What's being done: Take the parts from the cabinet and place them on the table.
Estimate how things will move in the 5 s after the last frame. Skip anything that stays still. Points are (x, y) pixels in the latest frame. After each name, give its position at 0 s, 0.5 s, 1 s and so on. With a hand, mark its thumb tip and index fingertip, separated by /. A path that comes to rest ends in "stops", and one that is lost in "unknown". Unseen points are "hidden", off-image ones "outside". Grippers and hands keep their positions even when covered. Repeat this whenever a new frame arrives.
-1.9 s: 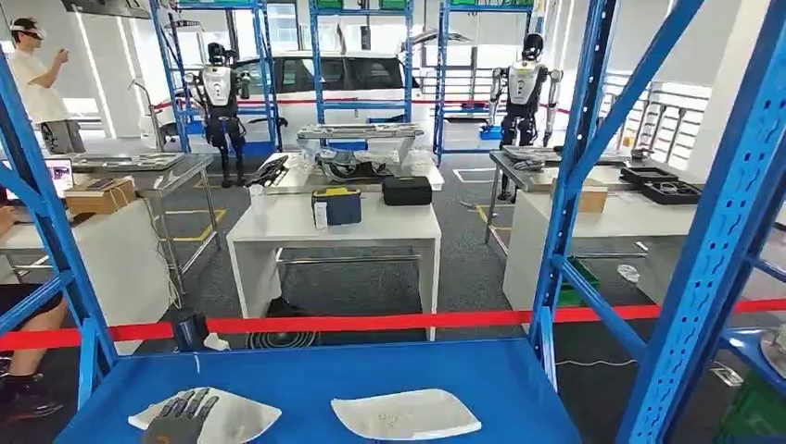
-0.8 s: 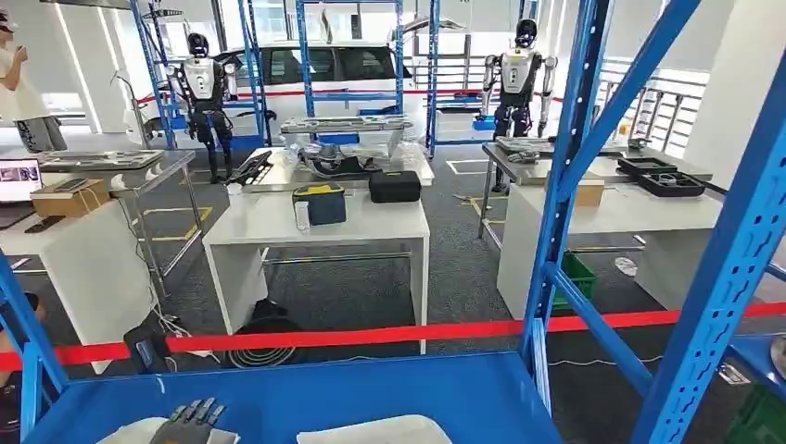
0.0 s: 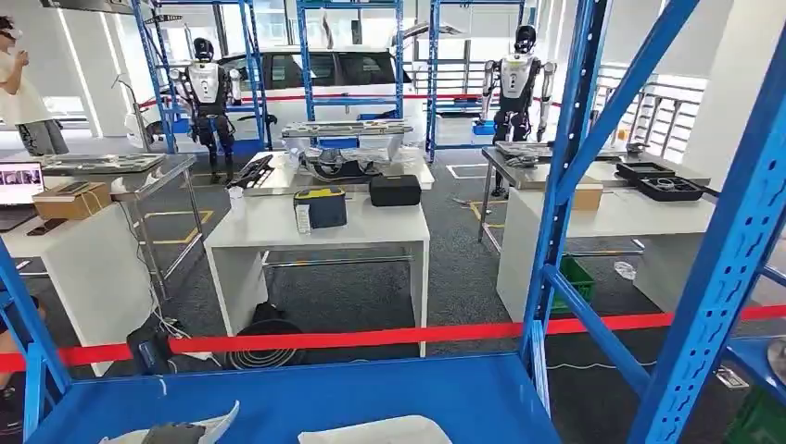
white curved mirror cover: (169, 440) (185, 409) (200, 378) (177, 352) (132, 337) (105, 354) (100, 378) (100, 391) (97, 400) (82, 428) (104, 433)
left black robot hand: (203, 442)/(201, 427) (214, 418)/(196, 399) (225, 392)/(191, 371) (185, 366)/(156, 345) (118, 352)/(106, 332) (83, 388)/(74, 361) (72, 414)/(66, 386) (70, 433)/(64, 404) (69, 442)/(63, 413) outside outside

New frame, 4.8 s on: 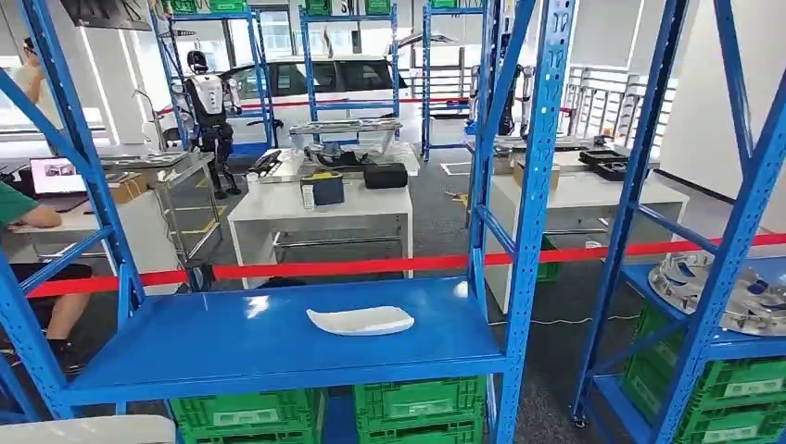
white curved mirror cover: (74, 442) (148, 416) (173, 431) (164, 442) (150, 442) (137, 442) (128, 442) (138, 438) (136, 442) stops

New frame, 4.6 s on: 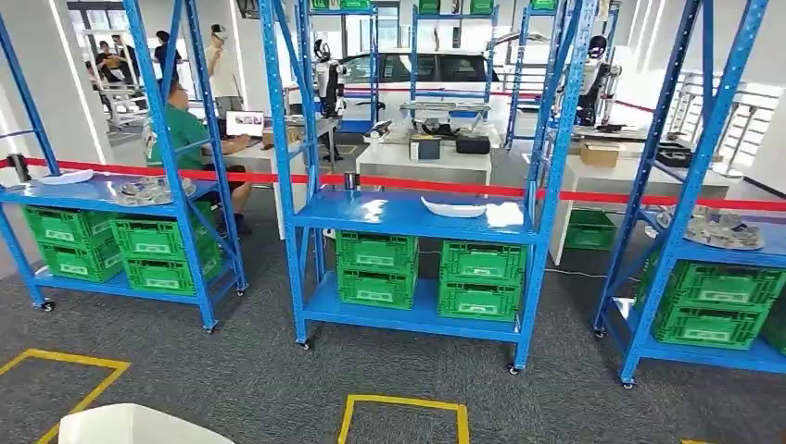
white curved mirror cover: (142, 442) (138, 442) (133, 442) (49, 442) hidden hidden hidden hidden (86, 442) (104, 442) (92, 442)

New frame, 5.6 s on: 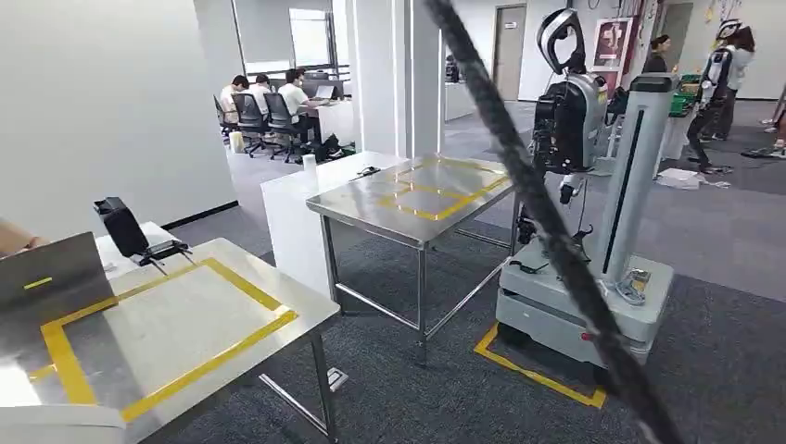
white curved mirror cover: (43, 442) (29, 441) (15, 437) (6, 434) (5, 433) (3, 435) (1, 438) (1, 437) (26, 434) (74, 401) (247, 431)
left black robot hand: outside outside outside outside outside outside outside outside outside (92, 400)/(71, 388) (246, 437)/(235, 414)

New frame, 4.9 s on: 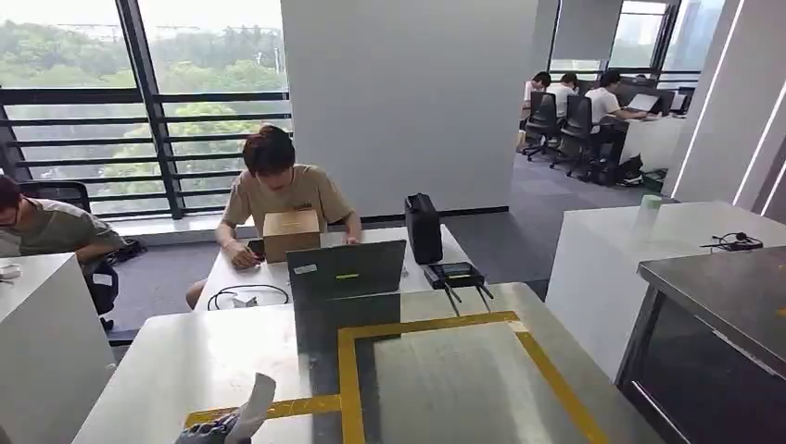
white curved mirror cover: (246, 428) (251, 442) (258, 442) (250, 437) (234, 426) (222, 410) (220, 387) (233, 358) (243, 334) (252, 312) (264, 282)
left black robot hand: (249, 439)/(238, 411) (231, 430)/(223, 425) (193, 427)/(183, 420) (174, 424)/(163, 415) (170, 422)/(159, 412) (175, 419)/(164, 410) (182, 417)/(171, 410) outside outside outside outside

